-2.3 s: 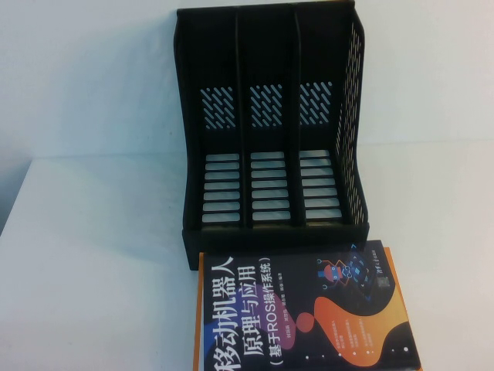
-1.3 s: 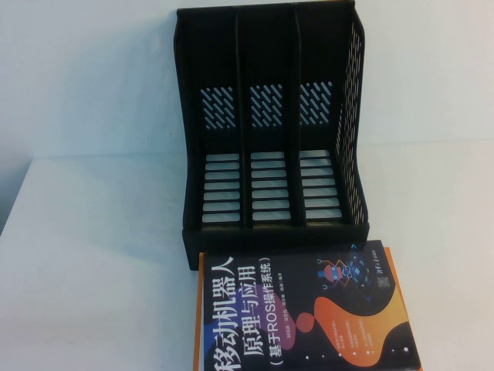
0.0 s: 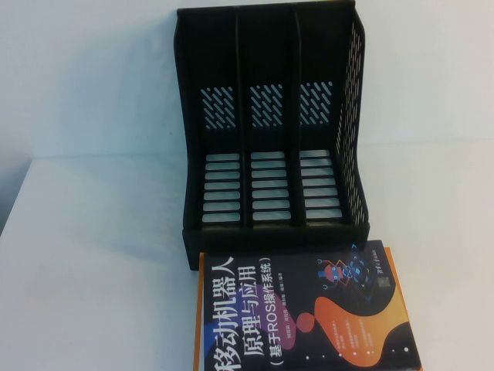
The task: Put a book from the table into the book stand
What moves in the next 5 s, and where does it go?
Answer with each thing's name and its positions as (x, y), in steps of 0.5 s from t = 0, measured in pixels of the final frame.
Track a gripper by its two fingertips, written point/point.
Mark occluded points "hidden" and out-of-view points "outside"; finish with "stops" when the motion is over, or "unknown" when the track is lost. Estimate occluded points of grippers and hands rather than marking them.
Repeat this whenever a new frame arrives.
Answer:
dark blue robotics book: (302, 310) (302, 310) (302, 310) (302, 310) (292, 310) (270, 311) (261, 311) (259, 311) (254, 311) (248, 311) (245, 311)
robot's left gripper: outside (6, 335)/(7, 335) (27, 330)/(27, 330) (29, 327)/(29, 327) (31, 331)/(31, 331) (35, 333)/(35, 333) (61, 345)/(61, 345) (78, 369)/(78, 369) outside outside (99, 318)/(138, 309)
robot's right gripper: outside outside (422, 291)/(422, 291) (416, 315)/(416, 315) (405, 322)/(405, 322) (374, 317)/(374, 317) (360, 303)/(360, 303) (366, 303)/(366, 303) (362, 315)/(362, 315) (349, 312)/(349, 312) (372, 273)/(372, 273)

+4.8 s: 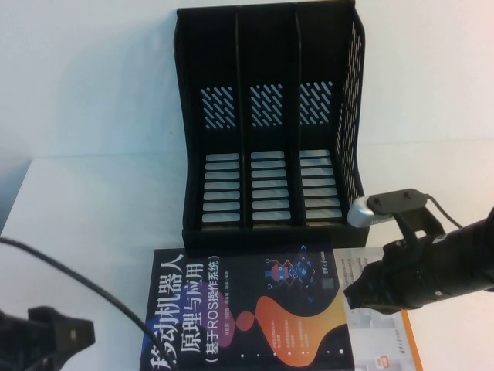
dark blue robotics book: (245, 311) (245, 311) (245, 311) (245, 311) (247, 310) (253, 309) (235, 280) (202, 233) (170, 186) (143, 143) (120, 103)
robot's left gripper: (80, 353)/(108, 347) (133, 311)/(167, 301) (151, 308)/(174, 293) (156, 315)/(175, 299) (179, 324)/(194, 307) (190, 322)/(197, 313) (195, 314)/(199, 309) (177, 275)/(181, 271) (135, 198)/(141, 194) (95, 38)/(102, 33) (82, 37)/(90, 31)
robot's right gripper: (350, 297)/(351, 297) (430, 243)/(430, 242) outside outside outside outside outside outside outside outside outside

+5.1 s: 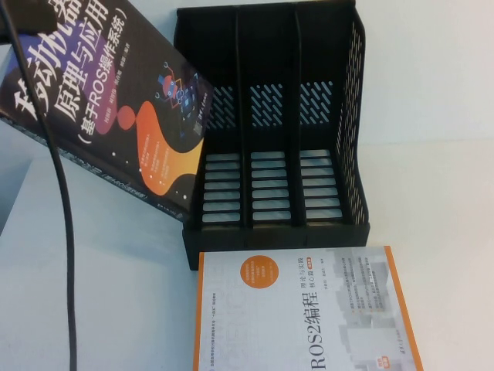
dark blue robotics book: (115, 95) (159, 113) (177, 124) (173, 119) (165, 104) (184, 119) (203, 131) (202, 133) (197, 133) stops
robot's left gripper: (83, 35)/(91, 30) (165, 86)/(175, 84) (170, 61)/(180, 58) (148, 69)/(158, 68) (158, 47)/(168, 45) (188, 61)/(197, 59) (201, 60)/(232, 59) (164, 1)/(176, 3) outside (3, 213)/(3, 213) outside

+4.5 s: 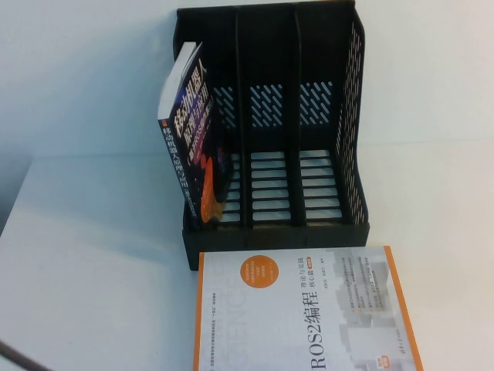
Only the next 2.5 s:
robot's left gripper: (3, 213)/(3, 213) outside outside outside stops

